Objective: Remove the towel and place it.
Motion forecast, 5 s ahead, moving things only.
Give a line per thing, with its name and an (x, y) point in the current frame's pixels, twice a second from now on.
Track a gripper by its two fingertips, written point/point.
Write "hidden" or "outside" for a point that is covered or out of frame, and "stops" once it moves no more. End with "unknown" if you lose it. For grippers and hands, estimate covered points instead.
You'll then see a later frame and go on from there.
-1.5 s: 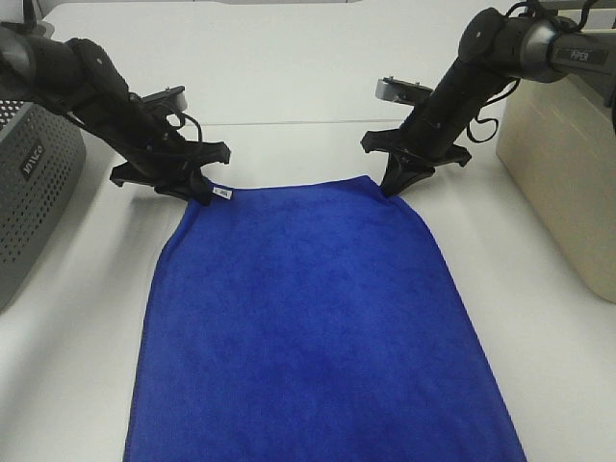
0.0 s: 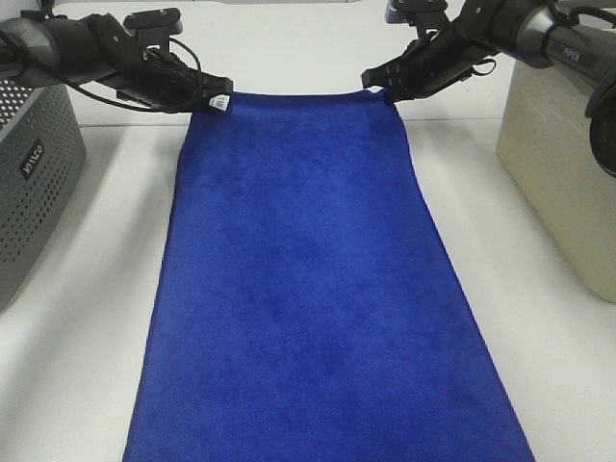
left gripper: (217, 102)/(209, 110) (224, 103)/(215, 111) (229, 103)/(219, 112) (230, 103)/(220, 112) (233, 101)/(222, 112) (236, 99)/(223, 111) (229, 93)/(216, 99) (222, 92)/(209, 96) (212, 84)/(179, 87) (200, 60)/(135, 63) outside
right gripper: (383, 96)/(390, 103) (386, 95)/(393, 101) (395, 95)/(402, 102) (393, 103)/(400, 110) (389, 109)/(400, 114) (386, 114)/(401, 116) (387, 116)/(411, 115) (387, 113)/(419, 111) (401, 79)/(435, 76) (421, 35)/(458, 32) outside

